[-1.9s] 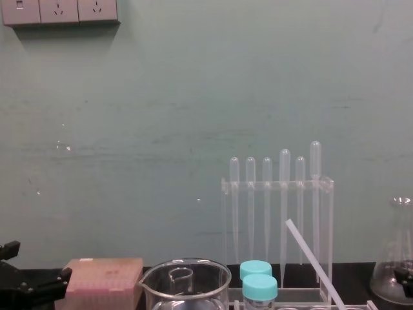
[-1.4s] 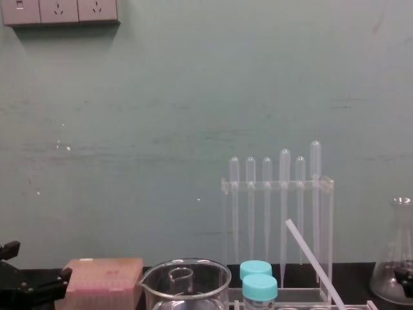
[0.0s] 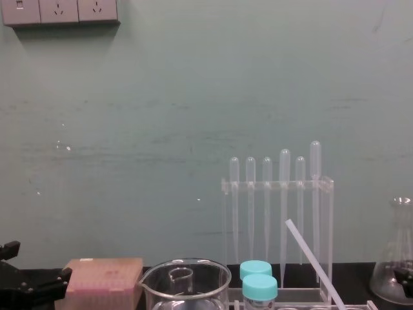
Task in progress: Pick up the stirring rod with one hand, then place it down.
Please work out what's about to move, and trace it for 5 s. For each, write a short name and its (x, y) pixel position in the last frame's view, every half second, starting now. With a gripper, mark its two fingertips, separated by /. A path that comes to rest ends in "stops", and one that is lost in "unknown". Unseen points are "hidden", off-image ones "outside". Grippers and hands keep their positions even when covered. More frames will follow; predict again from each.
white stirring rod: (336, 298) (336, 298) (336, 298) (336, 298) (336, 298) (336, 298) (336, 298) (336, 298) (336, 298) (337, 298) (335, 242)
right black gripper: (398, 273)/(412, 249) (398, 273)/(412, 249) (393, 224)/(412, 203) (353, 206)/(381, 185) (291, 230)/(328, 206) (273, 255)/(309, 235) (273, 265)/(309, 247) (276, 263)/(306, 248) (283, 259)/(299, 250) (291, 256)/(296, 253) (298, 192)/(303, 189)

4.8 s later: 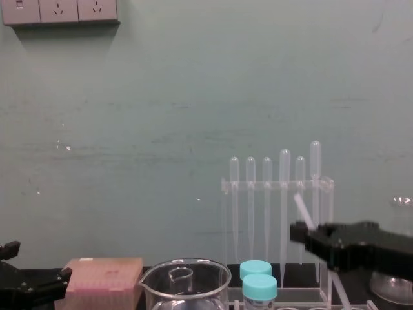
white stirring rod: (336, 280) (333, 185) (348, 209) (348, 207) stops
right black gripper: (293, 232)/(298, 230) (305, 132)/(311, 129) (319, 152)/(326, 149) (319, 151)/(325, 147) stops

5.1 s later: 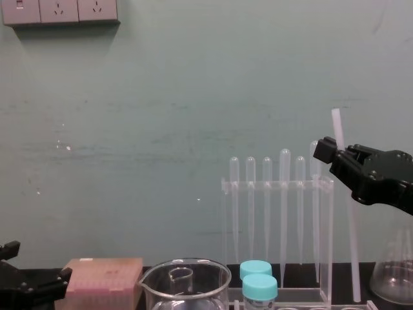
white stirring rod: (347, 205) (346, 221) (345, 237) (341, 271) (338, 289) (338, 296) stops
right black gripper: (318, 150)/(325, 145) (315, 167)/(321, 162) (312, 183)/(318, 179) (302, 221)/(308, 216) (298, 242)/(303, 237) (295, 250)/(301, 243) (287, 253)/(304, 236) (295, 241)/(323, 218) (326, 203)/(364, 181) (353, 210)/(398, 191) (366, 253)/(411, 235)

